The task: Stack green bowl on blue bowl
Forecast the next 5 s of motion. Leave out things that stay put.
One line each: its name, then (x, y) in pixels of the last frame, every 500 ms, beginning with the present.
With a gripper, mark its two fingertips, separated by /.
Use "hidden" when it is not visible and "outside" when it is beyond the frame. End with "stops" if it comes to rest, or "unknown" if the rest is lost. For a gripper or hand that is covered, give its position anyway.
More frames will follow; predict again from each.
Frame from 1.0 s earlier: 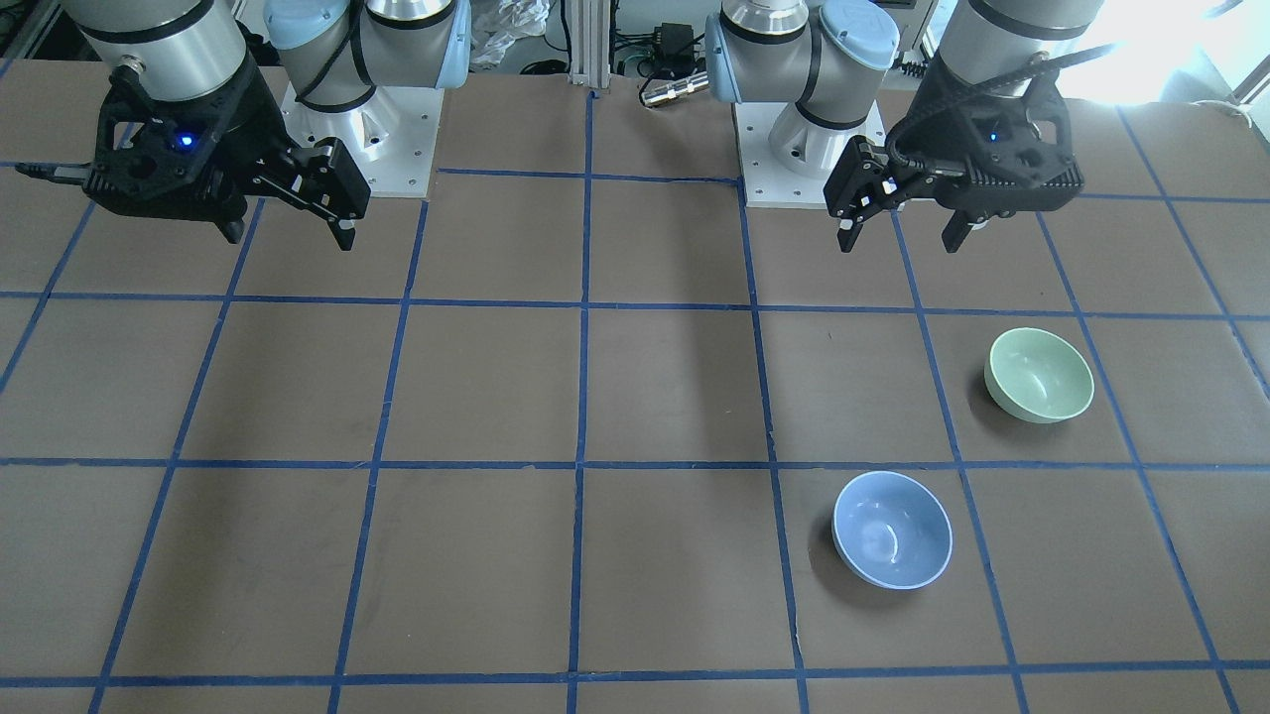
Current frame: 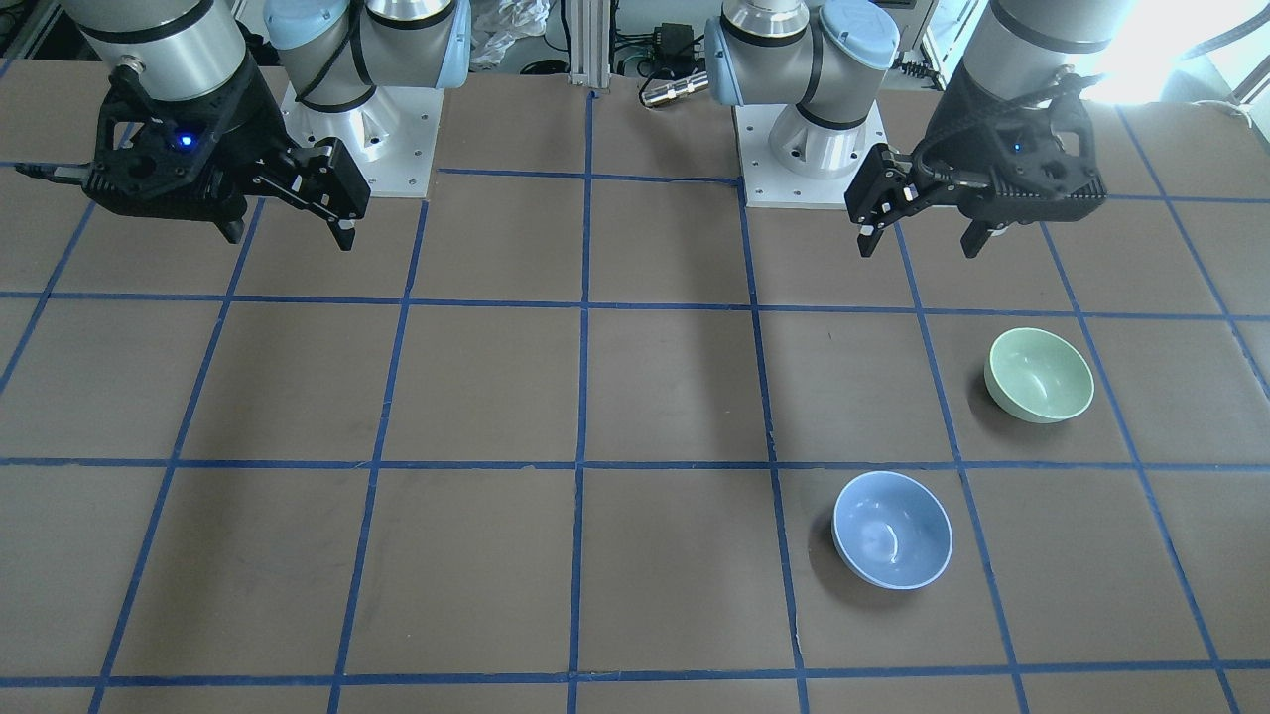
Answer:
green bowl: (1040, 375) (1040, 375) (1040, 375) (1040, 375) (1040, 375) (1040, 375) (1040, 374) (1041, 371) (1050, 372) (1029, 406) (983, 445)
right gripper: (865, 256)/(970, 256) (904, 264)/(1006, 264) (960, 282)/(1056, 284) (1052, 317)/(1134, 325) (1074, 345)/(1149, 353) (1066, 367)/(1130, 375) (1062, 382)/(1111, 389) (1069, 379)/(1097, 383) (1080, 382)/(1094, 382) (1063, 415)/(1077, 415) (1018, 451)/(1032, 450)

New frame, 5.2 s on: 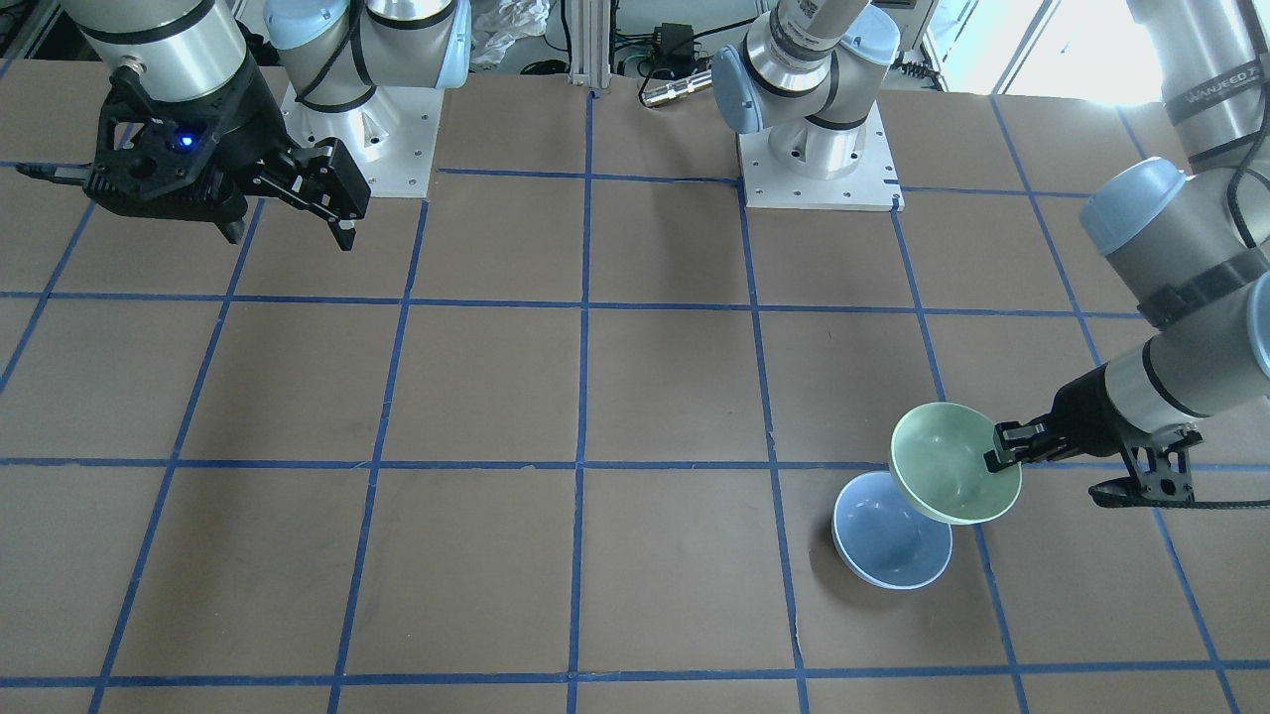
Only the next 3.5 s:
green bowl: (955, 462) (930, 491) (907, 518) (903, 521) stops
right gripper: (990, 466)/(1004, 464) (964, 492)/(978, 490) (940, 514)/(956, 512) (931, 496)/(974, 494) (922, 478)/(992, 476) (895, 419)/(980, 417) (857, 335)/(951, 334) (825, 266)/(927, 266)

